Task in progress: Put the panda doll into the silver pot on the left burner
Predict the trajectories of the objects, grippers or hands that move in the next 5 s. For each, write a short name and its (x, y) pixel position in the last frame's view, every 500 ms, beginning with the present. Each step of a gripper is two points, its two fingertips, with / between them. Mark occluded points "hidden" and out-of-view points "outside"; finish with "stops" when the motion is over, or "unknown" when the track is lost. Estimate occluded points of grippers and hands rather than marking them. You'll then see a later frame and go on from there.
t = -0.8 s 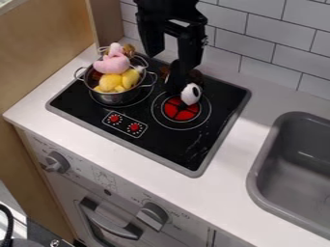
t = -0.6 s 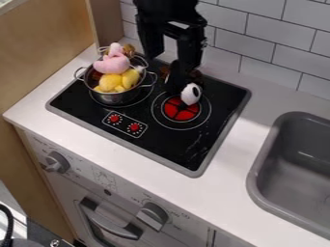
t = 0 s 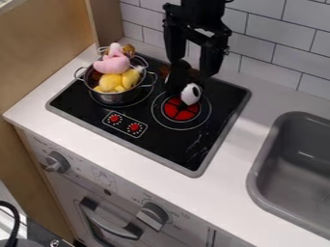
panda doll: (182, 82) (182, 82) (182, 82) (182, 82) (183, 82) (183, 81) (185, 79) (185, 82) (185, 85) (184, 88) (170, 75)
brown plush toy: (184, 76) (184, 76) (184, 76) (185, 76) (185, 76) (187, 75) (190, 73) (196, 70) (200, 68) stops
black robot gripper: (175, 61)/(208, 77) (174, 62)/(206, 78) (168, 63)/(199, 83) (168, 67)/(196, 87) (170, 72)/(198, 90) (173, 77)/(200, 92) (177, 78)/(204, 95) (182, 82)/(199, 93) (185, 85)/(195, 94) (182, 89)/(191, 98) (168, 73)/(176, 82)

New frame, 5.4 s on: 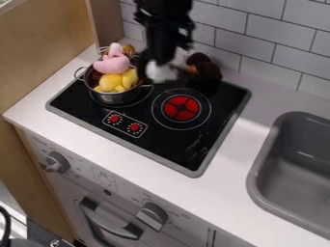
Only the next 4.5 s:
panda doll: (156, 61) (112, 48) (104, 46) (98, 47) (99, 59) (99, 65) (98, 64) stops
black robot gripper: (153, 57)/(161, 65) (110, 43)/(117, 51) (101, 42)/(108, 49) (94, 43)/(101, 51) (96, 56)/(103, 64) (98, 64)/(105, 72) (94, 66)/(112, 81) (93, 64)/(116, 82) (99, 53)/(126, 73) (106, 44)/(135, 65)

